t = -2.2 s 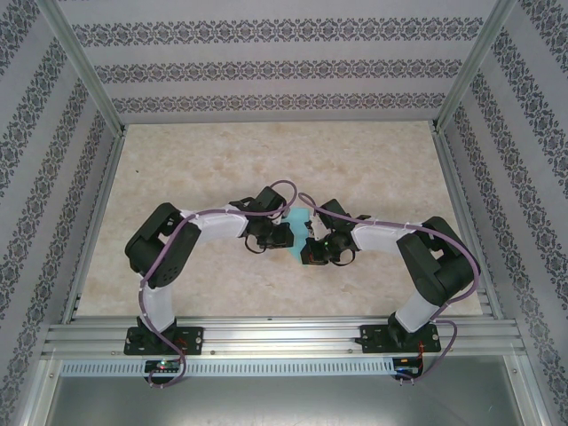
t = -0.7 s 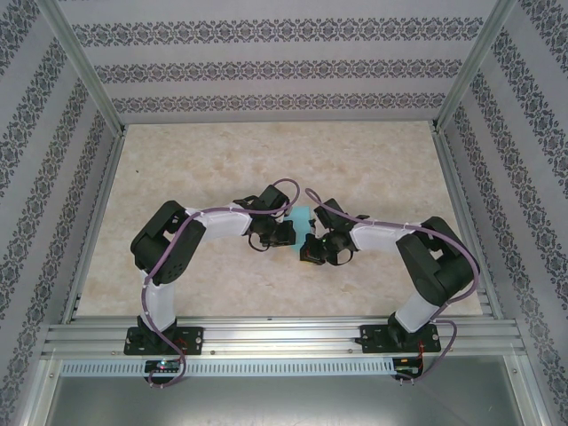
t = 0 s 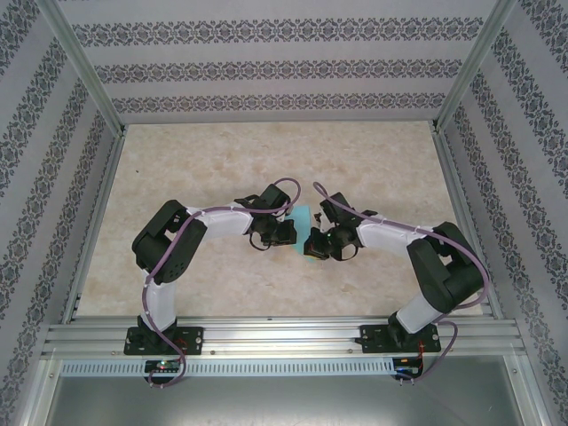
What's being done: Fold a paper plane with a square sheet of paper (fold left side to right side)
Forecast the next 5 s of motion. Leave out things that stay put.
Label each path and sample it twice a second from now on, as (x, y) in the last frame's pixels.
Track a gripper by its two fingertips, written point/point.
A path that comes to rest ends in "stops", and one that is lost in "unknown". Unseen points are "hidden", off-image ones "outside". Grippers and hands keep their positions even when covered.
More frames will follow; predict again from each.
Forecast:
robot's left gripper: (290, 242)/(293, 242) (290, 242)/(293, 242) (290, 242)/(292, 241) (290, 242)/(293, 241) (279, 226)/(289, 224) (271, 237)/(284, 232) (277, 237)/(289, 232) (284, 232)/(290, 230) (282, 233)/(284, 232) (284, 234)/(286, 234) (290, 227)/(292, 226)
robot's right gripper: (304, 255)/(305, 255) (300, 253)/(300, 253) (306, 259)/(307, 259) (316, 264)/(316, 264) (314, 240)/(317, 241) (304, 235)/(311, 237) (305, 235)/(310, 236) (306, 235)/(312, 236) (312, 228)/(320, 228) (311, 248)/(321, 246) (300, 255)/(310, 251)

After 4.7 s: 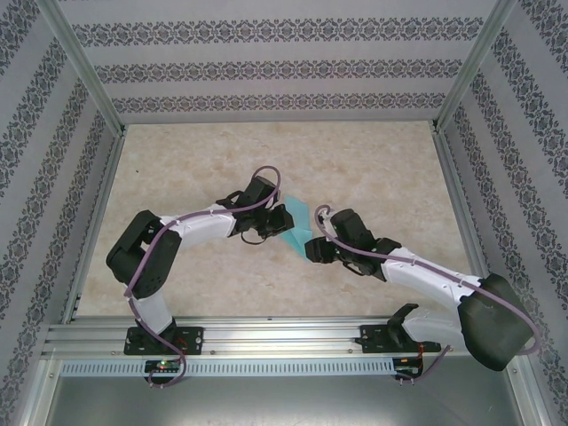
robot's left gripper: (290, 227)/(292, 226) (290, 227)/(292, 226) (289, 228)/(293, 226) (290, 226)/(294, 225) (286, 224)/(293, 220) (271, 222)/(280, 217) (280, 233)/(288, 229) (289, 232)/(296, 228) stops
robot's right gripper: (306, 248)/(317, 246) (298, 251)/(308, 247) (297, 252)/(306, 248) (300, 253)/(306, 250) (300, 252)/(305, 250) (300, 251)/(304, 249) (301, 249)/(304, 248) (301, 249)/(303, 248) (299, 249)/(304, 248) (301, 247)/(308, 247) (306, 222)/(312, 223)

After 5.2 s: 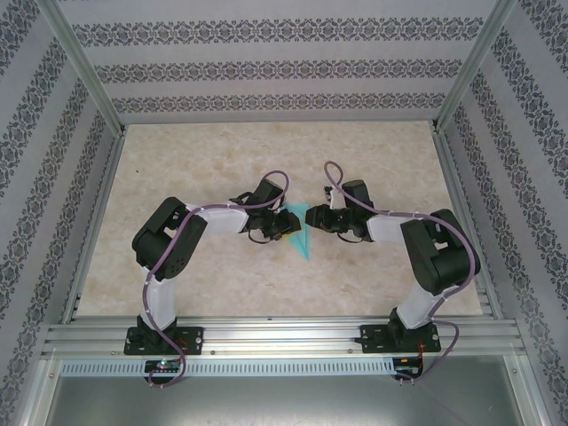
robot's left gripper: (292, 233)/(298, 230) (292, 233)/(299, 229) (292, 233)/(299, 229) (292, 233)/(299, 229) (293, 233)/(299, 230) (293, 233)/(299, 230) (293, 233)/(299, 230) (293, 233)/(300, 229) (294, 228)/(301, 225) (299, 222)/(305, 219) (298, 226)/(304, 223)

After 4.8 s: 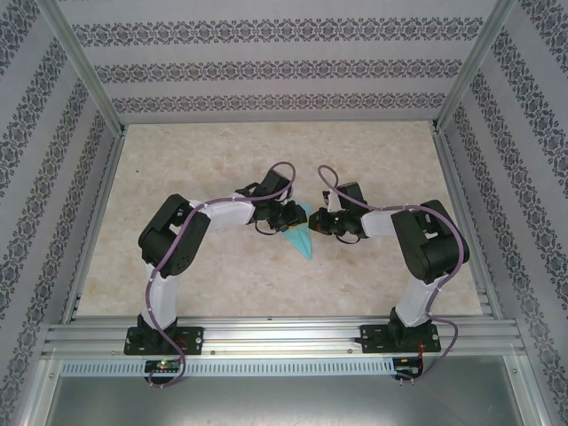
robot's left gripper: (298, 225)/(304, 222) (297, 228)/(303, 225) (298, 228)/(304, 225) (299, 228)/(304, 225) (299, 228)/(304, 225) (299, 228)/(304, 225) (299, 228)/(304, 225) (299, 228)/(304, 225) (298, 228)/(303, 225) (293, 215)/(299, 212) (283, 202)/(289, 199)
robot's right gripper: (307, 225)/(307, 225) (307, 225)/(308, 225) (307, 226)/(310, 227) (311, 223)/(314, 224) (301, 243)/(304, 244) (303, 248)/(306, 249) (303, 250)/(307, 251) (303, 253)/(307, 254) stops

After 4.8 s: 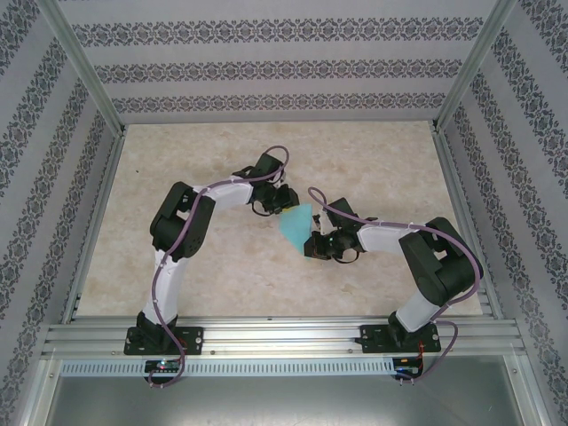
robot's left gripper: (289, 207)/(295, 204) (275, 194)/(282, 191) (298, 218)/(304, 216) stops
robot's right gripper: (304, 255)/(305, 256) (304, 255)/(305, 256) (304, 255)/(305, 256) (304, 255)/(306, 256) (304, 250)/(305, 251) (300, 237)/(300, 237) (300, 237)/(301, 237) (305, 248)/(305, 248) (311, 256)/(311, 256) (313, 263)/(314, 263) (325, 265)/(329, 266)

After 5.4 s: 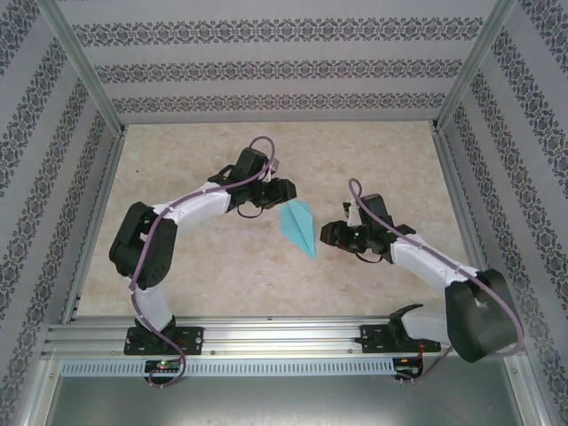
light blue folded paper: (299, 225) (300, 225) (301, 225) (299, 206) (297, 181) (297, 181) (297, 187) (296, 191) (297, 194) (299, 198) (299, 201)
robot's left gripper: (285, 200)/(295, 196) (289, 221)/(297, 215) (300, 214)/(304, 211) (303, 194)/(304, 193) (294, 167)/(295, 167) (296, 165)/(297, 165) (297, 173)/(297, 172) (297, 176)/(298, 175) (297, 178)/(299, 176) (266, 187)/(278, 181) (193, 205)/(215, 197)
robot's right gripper: (320, 237)/(330, 241) (314, 228)/(323, 231) (316, 229)/(325, 233) (323, 208)/(338, 216) (316, 206)/(324, 211) (293, 210)/(298, 214) (293, 203)/(296, 205) (295, 203)/(298, 205) (296, 206)/(298, 207) (299, 212)/(300, 213) (299, 220)/(299, 220)

